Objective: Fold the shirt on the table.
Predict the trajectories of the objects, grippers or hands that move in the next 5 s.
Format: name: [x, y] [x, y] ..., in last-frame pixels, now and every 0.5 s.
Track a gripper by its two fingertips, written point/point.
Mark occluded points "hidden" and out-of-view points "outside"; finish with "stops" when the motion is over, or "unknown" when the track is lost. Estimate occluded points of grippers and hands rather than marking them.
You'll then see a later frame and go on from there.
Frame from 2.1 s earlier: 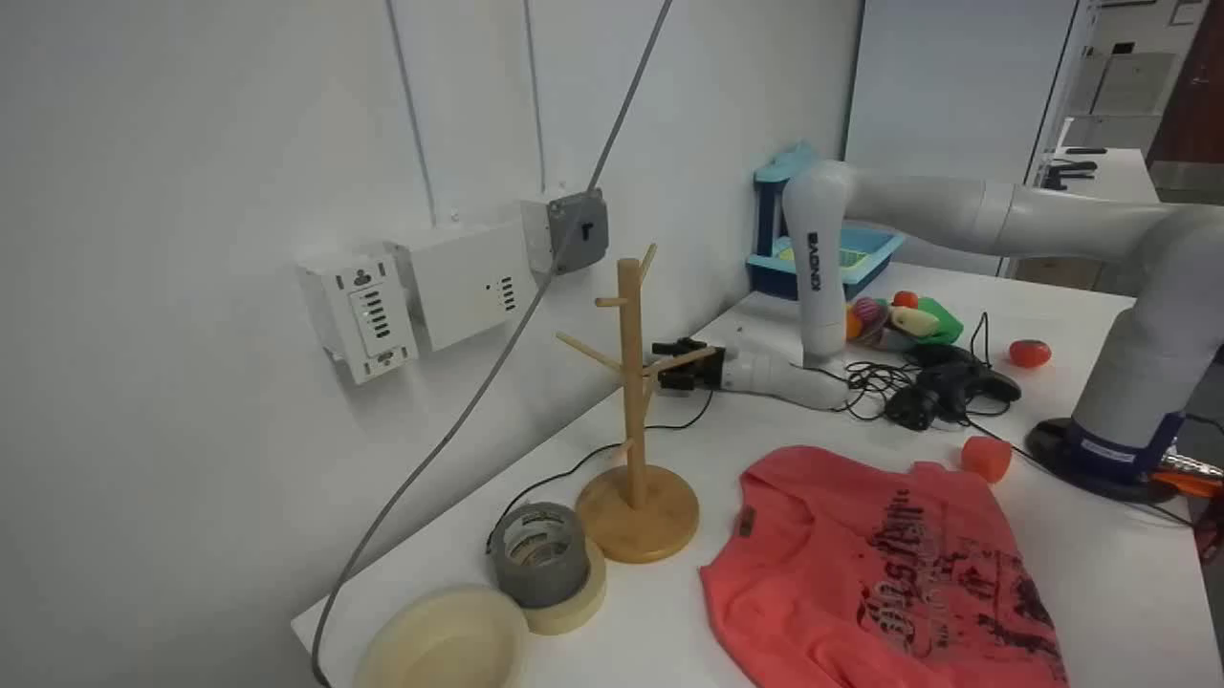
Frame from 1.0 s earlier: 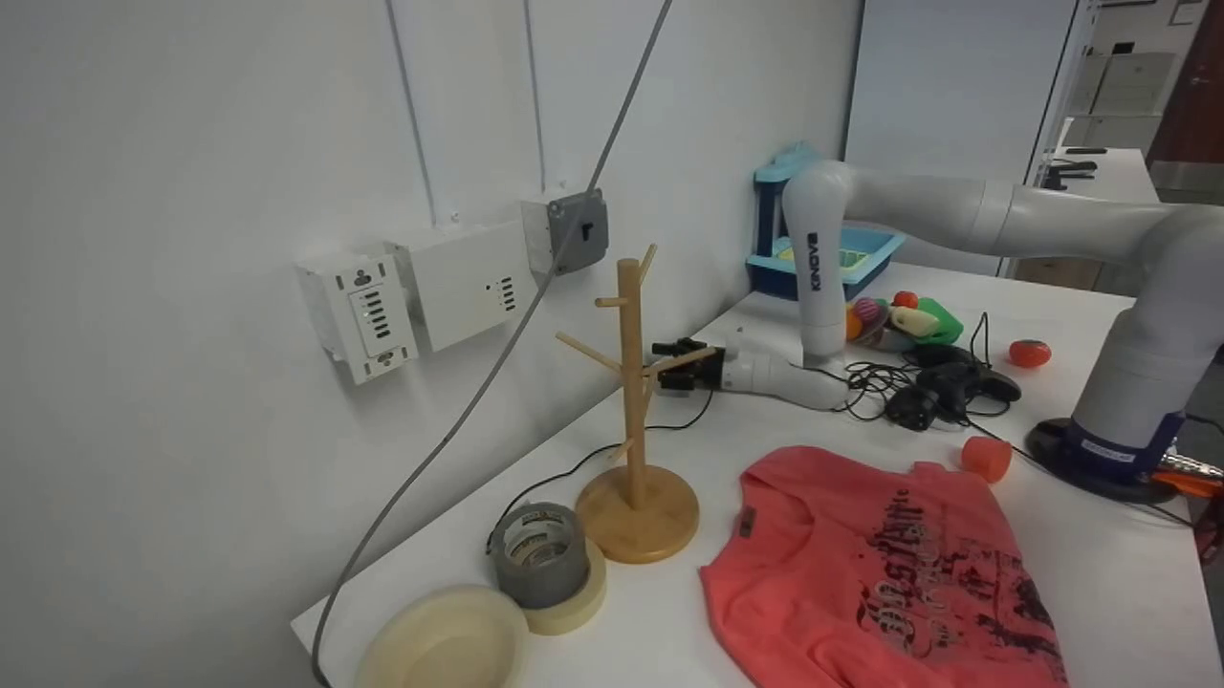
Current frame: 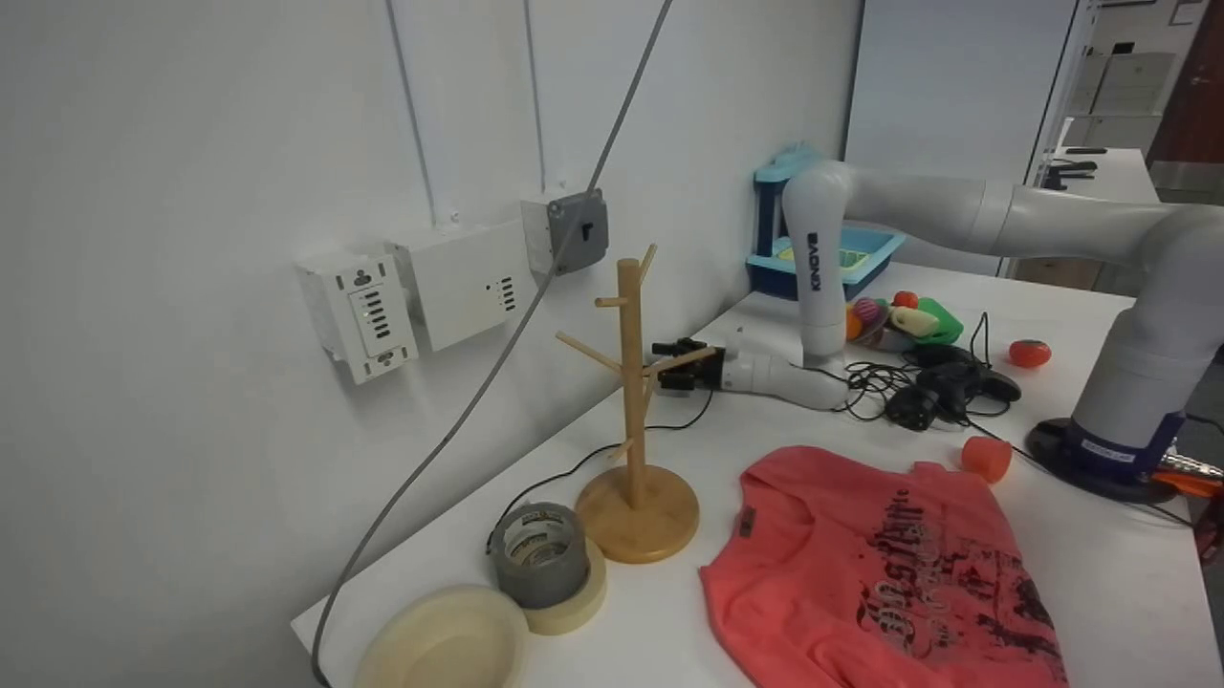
black two-finger gripper: outside outside outside outside outside [1132, 478]/[1222, 497] [1110, 537]/[1222, 556] [1092, 571]/[1222, 588] [1091, 598]/[1222, 611] [1073, 686]/[1222, 686] outside

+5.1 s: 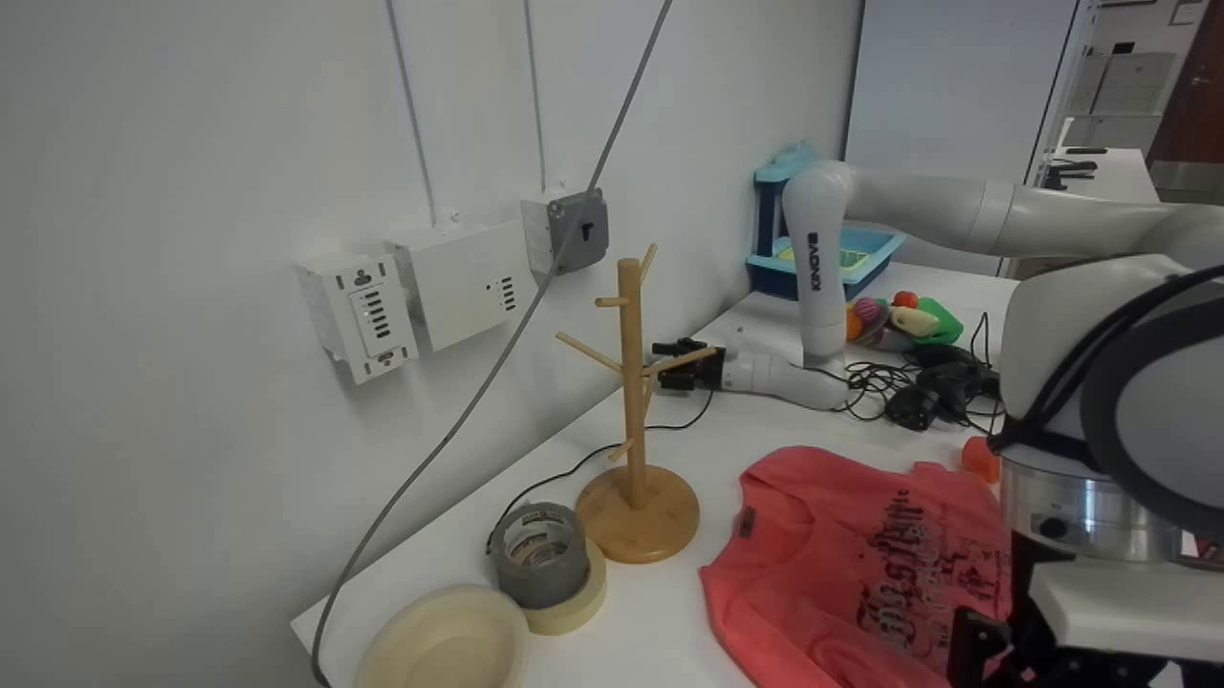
red printed shirt: [885, 594] [885, 594] [885, 594] [885, 594] [885, 594] [885, 594] [884, 597] [889, 602] [911, 600] [921, 591] [902, 556]
black two-finger gripper: outside outside outside outside outside outside outside outside [1084, 651]/[1099, 653] [1072, 544]/[1084, 551] [989, 444]/[998, 454]

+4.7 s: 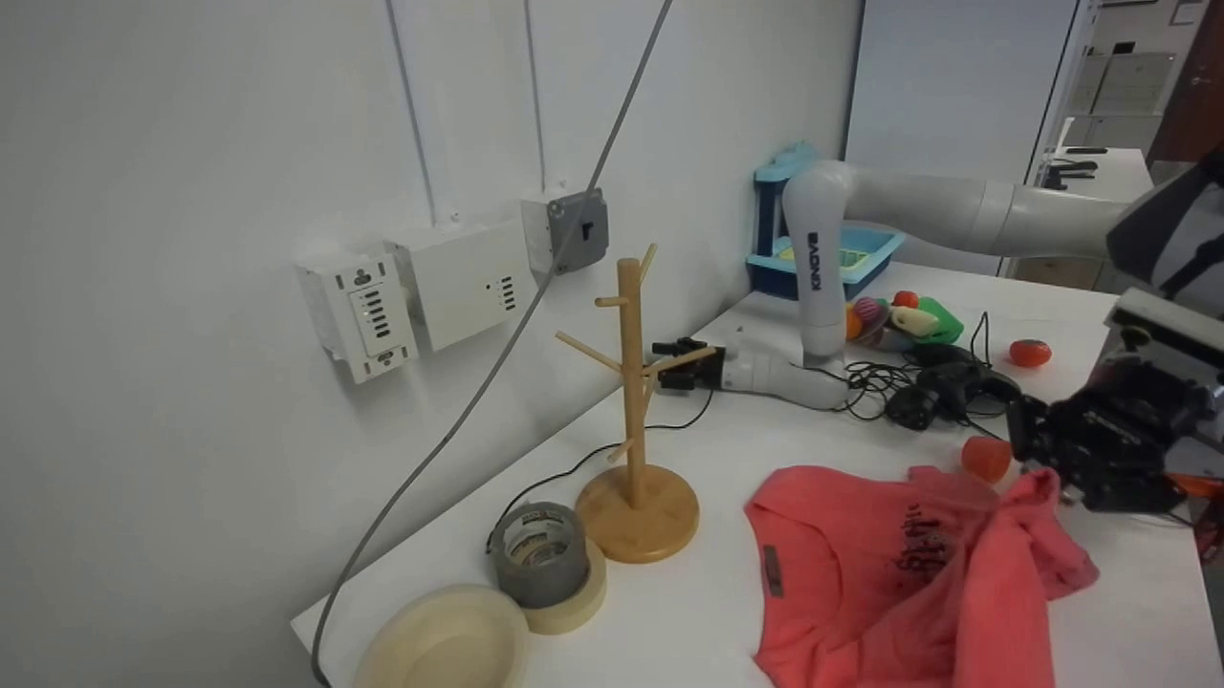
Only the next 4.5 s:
red printed shirt: [914, 585] [892, 531] [902, 539] [915, 546] [935, 554] [952, 560] stops
black two-finger gripper: [1033, 482]/[1044, 491] [950, 412]/[958, 421] [950, 474]/[957, 481] [979, 507]/[988, 515] [994, 518]/[1037, 551] [986, 501]/[1082, 564] [1012, 474]/[1132, 534] [1056, 464]/[1186, 526] outside outside

